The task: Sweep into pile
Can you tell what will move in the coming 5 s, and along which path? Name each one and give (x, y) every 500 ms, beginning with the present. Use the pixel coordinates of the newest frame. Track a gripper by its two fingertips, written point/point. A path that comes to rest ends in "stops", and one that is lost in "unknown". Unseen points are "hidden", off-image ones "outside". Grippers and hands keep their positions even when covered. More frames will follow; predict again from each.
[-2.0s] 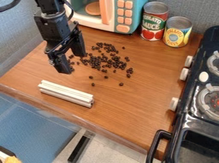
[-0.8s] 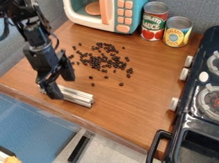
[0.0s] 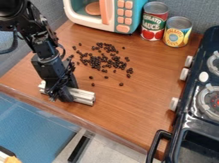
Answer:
white grooved bar: (67, 93) (74, 81) (82, 63) (89, 49) (93, 44) (86, 53) (72, 59) (71, 77) (95, 98) (109, 90) (117, 77)
dark coffee beans: (102, 61) (102, 61) (103, 58) (105, 53) (106, 51) stops
black robot gripper: (69, 101)/(75, 90) (76, 88)/(81, 78) (83, 70)/(87, 61) (91, 56)/(94, 47) (94, 51)/(96, 42) (87, 59)/(90, 50) (74, 66)/(78, 56) (73, 84)/(77, 73) (98, 105)/(100, 94) (113, 97)/(112, 86) (121, 82)/(119, 73)

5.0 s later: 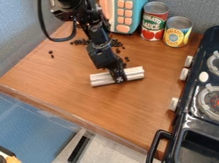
white grooved bar: (117, 77) (120, 65) (117, 58) (111, 53) (104, 48) (86, 53) (68, 56) (54, 59) (46, 59) (49, 57) (63, 56)
dark coffee beans: (106, 50) (107, 47) (105, 45) (103, 44) (101, 43) stops
black robot gripper: (121, 82)/(119, 73) (125, 70)/(122, 62) (122, 63)/(119, 55) (115, 58)/(112, 50) (108, 53)/(105, 45) (90, 58)/(89, 50) (70, 62)/(73, 53) (52, 65)/(60, 57) (41, 62)/(51, 56) (45, 61)/(54, 55) (58, 60)/(68, 54)

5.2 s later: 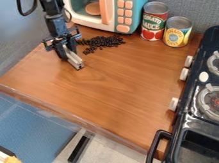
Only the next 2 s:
white grooved bar: (68, 56) (75, 55) (76, 48) (67, 62) (74, 87)
black robot gripper: (64, 60)/(74, 54) (70, 59)/(79, 53) (71, 53)/(81, 46) (62, 66)/(72, 58) (71, 94)/(79, 84)

